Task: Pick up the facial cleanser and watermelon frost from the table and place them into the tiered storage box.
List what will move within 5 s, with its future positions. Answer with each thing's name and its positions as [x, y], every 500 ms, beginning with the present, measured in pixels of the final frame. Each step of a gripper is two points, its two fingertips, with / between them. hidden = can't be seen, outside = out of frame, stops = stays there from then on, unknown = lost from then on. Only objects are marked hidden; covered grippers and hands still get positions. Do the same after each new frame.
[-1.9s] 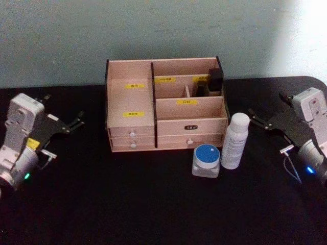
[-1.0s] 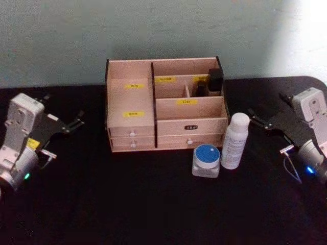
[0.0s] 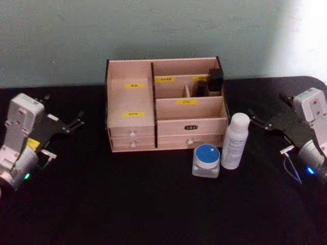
white cosmetic bottle: [235, 141] [235, 141] [235, 141] [235, 141] [235, 141] [235, 141] [235, 141] [234, 142] [239, 132] [243, 116] [224, 91]
robot's right gripper: [252, 110]/[281, 93] [257, 127]/[287, 108] [251, 148]/[279, 128] [235, 150]/[261, 132] [224, 144]/[250, 128] [219, 139]/[244, 124] [219, 139]/[244, 124] [224, 136]/[239, 127] [225, 134]/[240, 125] [234, 109]/[250, 99] [220, 77]/[236, 67]

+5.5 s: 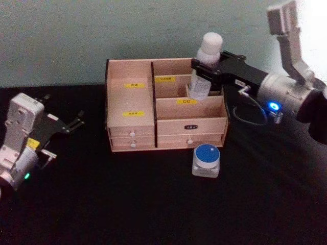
white cosmetic bottle: [206, 66] [190, 62] [180, 62] [175, 65] [175, 71] [175, 78] [176, 81] [176, 85] stops
robot's right gripper: [194, 60]/[209, 52] [179, 57]/[194, 48] [169, 57]/[183, 48] [164, 60]/[177, 51] [164, 66]/[177, 57] [164, 73]/[178, 64] [166, 77]/[179, 68] [165, 77]/[180, 68] [162, 80]/[184, 66] [163, 77]/[185, 63] [173, 77]/[197, 61]

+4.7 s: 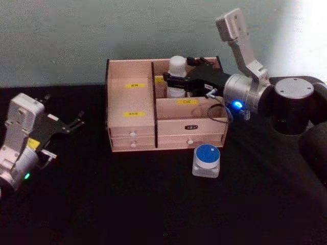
clear jar with blue lid: [206, 161] [206, 161] [206, 161] [206, 161] [206, 161] [206, 161] [206, 161] [206, 161] [205, 162] [205, 162] [195, 139]
robot's right gripper: [166, 74]/[189, 59] [180, 86]/[203, 68] [195, 129]/[217, 109] [201, 155]/[221, 134] [202, 164]/[222, 143] [199, 164]/[219, 144] [197, 164]/[217, 144] [197, 164]/[216, 144] [199, 162]/[214, 146] [199, 161]/[214, 147] [198, 151]/[212, 136]

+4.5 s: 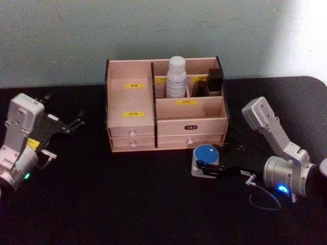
clear jar with blue lid: [205, 162] [195, 139] [184, 117] [167, 96] [146, 86] [135, 83] [134, 87] [133, 91] [132, 94] stops
robot's right gripper: [199, 161]/[214, 147] [198, 151]/[212, 136] [186, 118]/[201, 102] [159, 96]/[174, 80] [138, 83]/[152, 68] [127, 81]/[142, 68] [124, 88]/[138, 75] [125, 92]/[139, 78] [124, 92]/[140, 77] [123, 94]/[142, 75] [123, 86]/[143, 67]

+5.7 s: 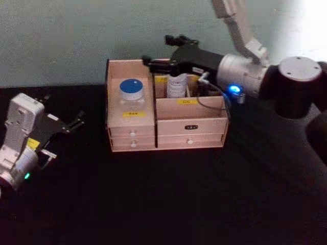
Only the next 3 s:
robot's right gripper: [147, 57]/[170, 37] [206, 51]/[233, 34] [246, 75]/[276, 63] [250, 97]/[280, 88] [245, 110]/[274, 101] stops

